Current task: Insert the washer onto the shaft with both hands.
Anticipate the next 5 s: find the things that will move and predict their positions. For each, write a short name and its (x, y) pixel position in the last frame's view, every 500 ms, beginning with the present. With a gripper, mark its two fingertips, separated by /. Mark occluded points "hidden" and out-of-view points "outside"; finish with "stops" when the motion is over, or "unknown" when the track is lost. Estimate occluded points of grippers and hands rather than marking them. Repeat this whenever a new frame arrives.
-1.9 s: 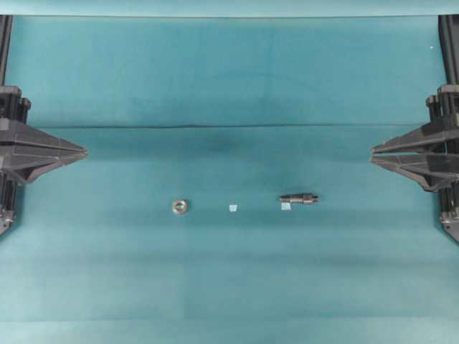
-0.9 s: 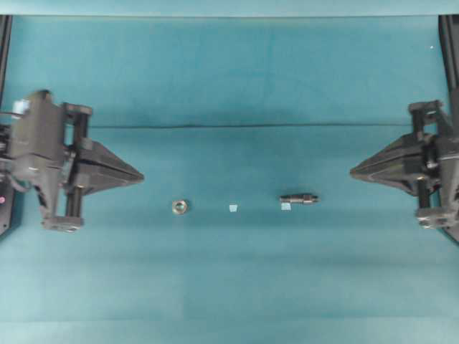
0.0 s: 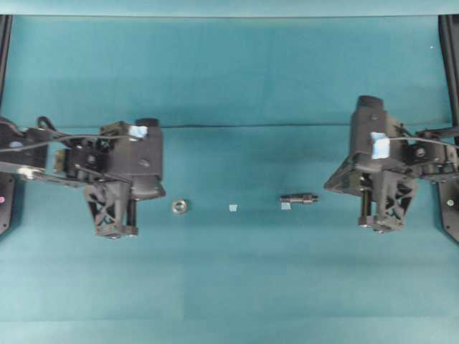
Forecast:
robot's left gripper: (166, 196)/(166, 198) (179, 201)/(179, 202) (185, 205)/(185, 206) (183, 190)/(182, 221) (182, 185)/(180, 230) (182, 189)/(180, 232) (180, 192)/(179, 234) (180, 192)/(179, 234) stops
robot's right gripper: (329, 185)/(329, 185) (318, 189)/(318, 189) (313, 191)/(313, 190) (310, 206)/(314, 171) (310, 209)/(314, 163) (310, 211)/(310, 167) (307, 215)/(307, 172) (308, 216)/(308, 174) stops

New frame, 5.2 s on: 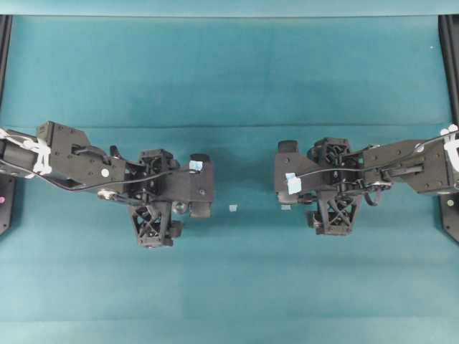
silver metal washer: (179, 207) (179, 207) (179, 207) (179, 207) (179, 207) (179, 207) (179, 205) (186, 204) (193, 203) (199, 203) (204, 201)
dark metal shaft: (299, 199) (299, 199) (299, 199) (299, 199) (299, 199) (299, 198) (296, 196) (291, 199) (285, 203) (277, 203) (273, 207)
robot's left gripper: (183, 191)/(182, 233) (183, 203)/(183, 220) (183, 204)/(183, 219) (183, 204)/(183, 219) (183, 204)/(183, 219) (183, 204)/(183, 219) (185, 201)/(184, 217) (190, 200)/(189, 216) (193, 199)/(193, 215) (202, 197)/(202, 214) (207, 195)/(207, 212)
robot's right gripper: (308, 218)/(308, 176) (307, 207)/(307, 189) (306, 200)/(306, 195) (306, 199)/(306, 195) (306, 199)/(306, 195) (305, 199)/(305, 195) (303, 197)/(303, 193) (300, 201)/(300, 196) (292, 205)/(292, 200) (286, 204)/(286, 200) (281, 209)/(281, 204)

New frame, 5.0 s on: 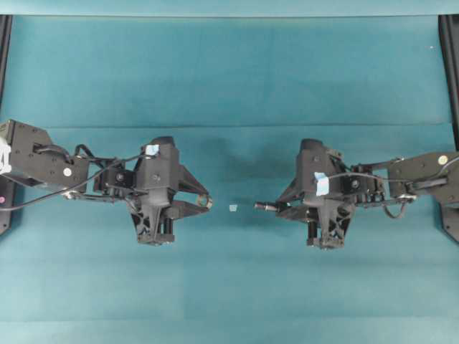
silver metal washer: (204, 201) (207, 201) (215, 204) (222, 207) (227, 207) (230, 208) (234, 208) (239, 209) (244, 209) (248, 209) (249, 210)
dark metal shaft: (273, 207) (267, 210) (262, 210) (256, 210) (251, 210) stops
robot's left gripper: (207, 195)/(207, 212) (207, 195)/(208, 211) (217, 199)/(217, 216) (223, 200)/(223, 216) (228, 201)/(228, 217) (228, 202)/(229, 218) (234, 202)/(235, 219) (241, 203)/(242, 219) (245, 204)/(246, 220) (247, 204)/(248, 220) (250, 206)/(251, 222)
robot's right gripper: (281, 209)/(281, 205) (274, 213)/(274, 208) (270, 213)/(270, 208) (262, 212)/(263, 208) (259, 212)/(259, 208) (257, 213)/(258, 208) (257, 214)/(257, 210) stops

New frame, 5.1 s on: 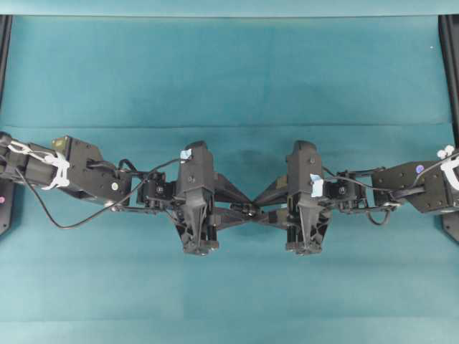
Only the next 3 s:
robot's left gripper: (250, 206)/(251, 223) (251, 206)/(252, 223) (251, 193)/(253, 233) (248, 193)/(250, 234) (223, 192)/(224, 233) (203, 190)/(203, 231) (197, 189)/(196, 231)

